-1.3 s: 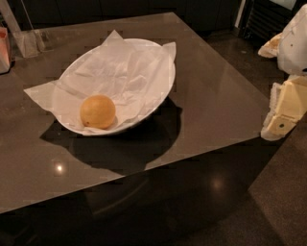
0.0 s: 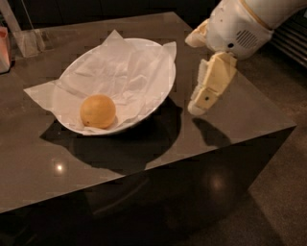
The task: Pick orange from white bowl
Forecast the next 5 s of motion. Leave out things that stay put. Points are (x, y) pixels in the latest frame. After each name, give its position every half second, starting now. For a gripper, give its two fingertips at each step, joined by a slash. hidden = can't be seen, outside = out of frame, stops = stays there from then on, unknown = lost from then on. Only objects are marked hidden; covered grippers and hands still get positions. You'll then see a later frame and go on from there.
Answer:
robot gripper: (193, 111)/(188, 42) (188, 112)/(182, 44) (165, 111)/(160, 48) (152, 109)/(147, 49) (142, 111)/(140, 52) (125, 108)/(122, 49) (115, 102)/(111, 55) (114, 109)/(112, 66) (111, 123)/(111, 87) (106, 128)/(105, 94) (101, 124)/(100, 95)

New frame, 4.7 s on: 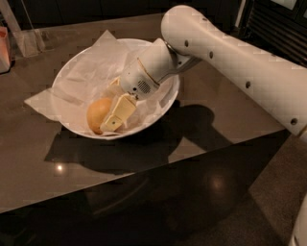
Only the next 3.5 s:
orange: (104, 115) (100, 112) (100, 111) (101, 111) (103, 111) (106, 105) (109, 97) (113, 89)
robot gripper: (105, 129)/(103, 96) (100, 122)/(99, 95) (99, 120)/(99, 95) (100, 122)/(100, 96) (102, 124)/(101, 97) (105, 117)/(104, 90) (109, 111)/(106, 80) (115, 103)/(109, 70)

